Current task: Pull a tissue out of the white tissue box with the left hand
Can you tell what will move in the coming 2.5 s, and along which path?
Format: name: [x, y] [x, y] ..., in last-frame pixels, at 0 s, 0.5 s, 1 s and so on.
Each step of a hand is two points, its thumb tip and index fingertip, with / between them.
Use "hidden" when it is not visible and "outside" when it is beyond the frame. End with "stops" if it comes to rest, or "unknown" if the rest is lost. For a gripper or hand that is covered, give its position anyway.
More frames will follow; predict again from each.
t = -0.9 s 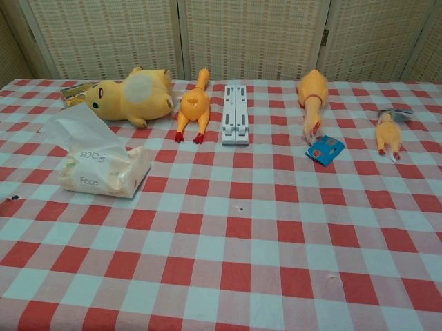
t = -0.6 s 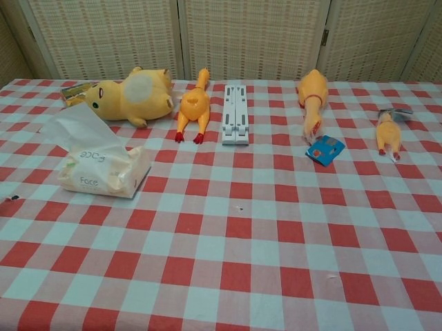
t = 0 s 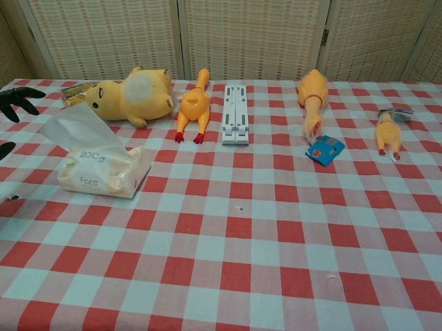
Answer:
white tissue: [82, 130] [84, 132] [81, 128] [37, 126] [9, 143] [7, 169]
left robot hand: [14, 144]/[45, 94] [75, 142]/[102, 100] [83, 134]/[93, 114] outside outside outside

